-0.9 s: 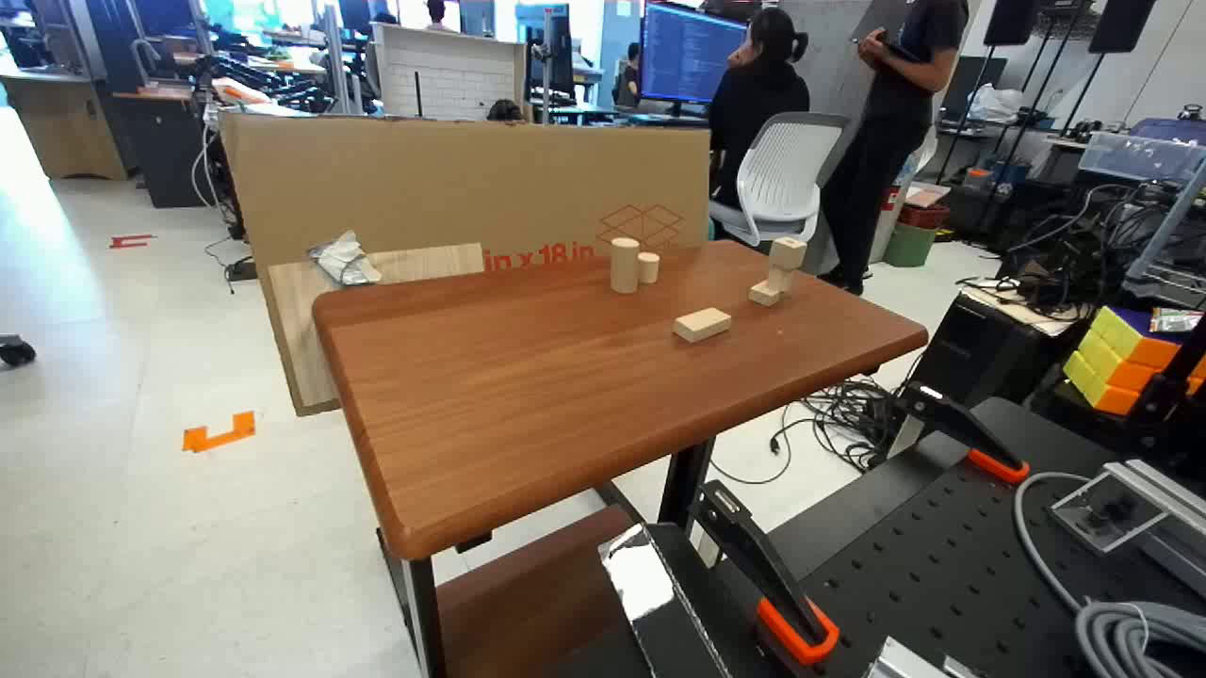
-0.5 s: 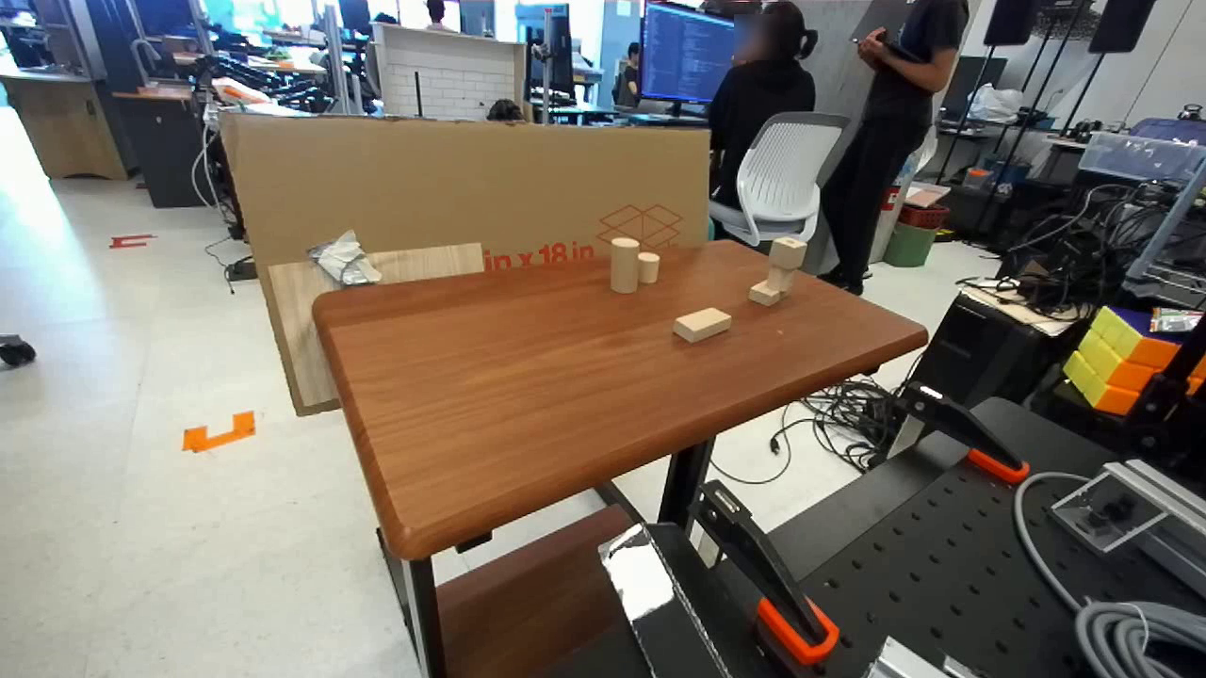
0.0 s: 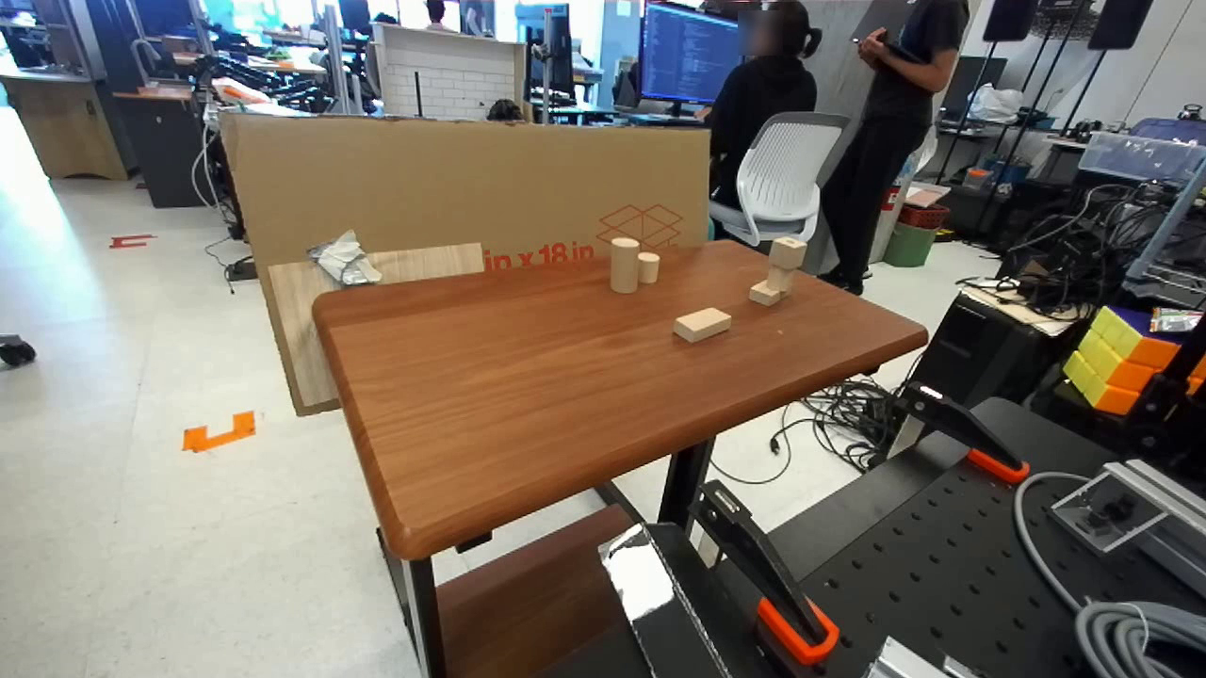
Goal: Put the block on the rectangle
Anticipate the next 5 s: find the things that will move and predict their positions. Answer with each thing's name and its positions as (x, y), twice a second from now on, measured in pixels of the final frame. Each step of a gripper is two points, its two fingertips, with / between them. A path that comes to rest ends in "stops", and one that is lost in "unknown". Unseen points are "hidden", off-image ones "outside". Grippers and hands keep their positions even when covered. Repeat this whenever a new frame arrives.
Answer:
wooden cube with hole: (788, 252) (788, 252) (788, 252) (788, 252) (788, 252) (788, 252) (788, 252) (788, 252) (787, 252) (781, 253) (759, 256)
gripper: (1117, 43)/(1019, 38) (1085, 37)/(998, 34) (993, 81)/(931, 82) (930, 128)/(876, 135) (893, 175)/(842, 183) (869, 194)/(819, 200) (844, 217)/(795, 223) (831, 238)/(784, 246) (814, 250)/(775, 258) (792, 247)/(775, 251) (783, 234)/(766, 238)

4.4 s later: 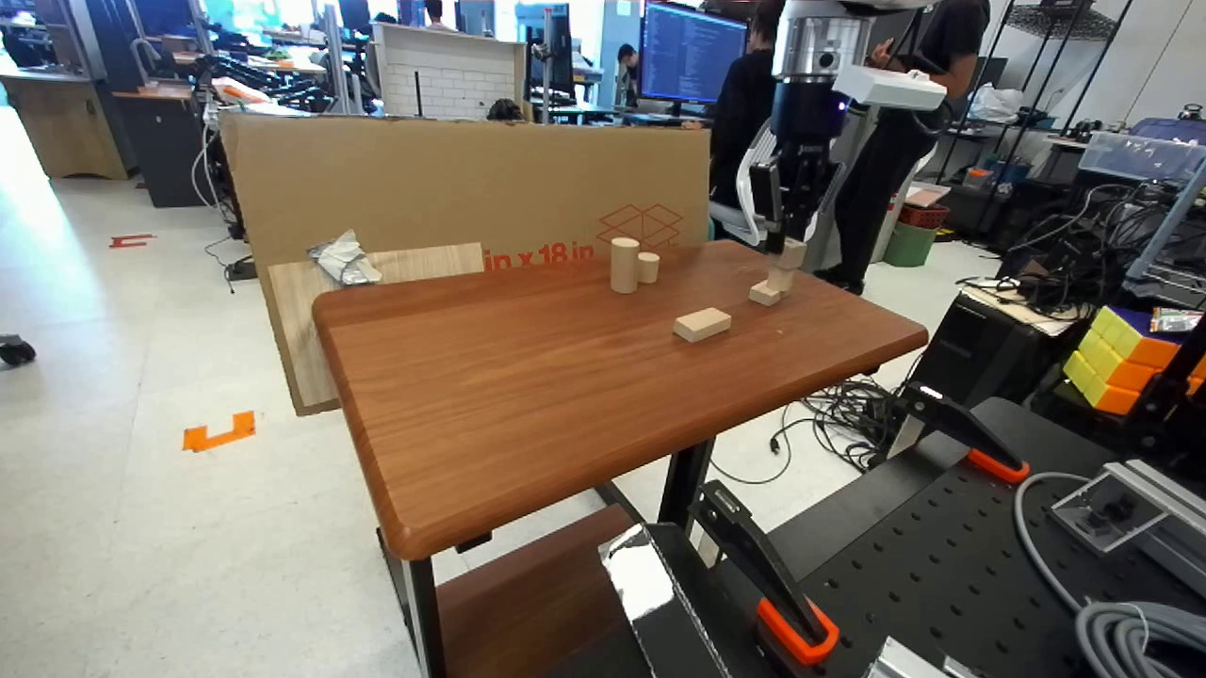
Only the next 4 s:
wooden cube with hole: (786, 252) (764, 256) (741, 259) (722, 267) (711, 287) (705, 295) (709, 304) stops
gripper: (794, 250)/(776, 254) (788, 234)/(772, 238) (749, 245)/(729, 249) (732, 265)/(711, 270) (719, 285)/(698, 290) (714, 291)/(693, 297) (719, 301)/(698, 308) (730, 289)/(683, 303) (731, 203)/(669, 210)

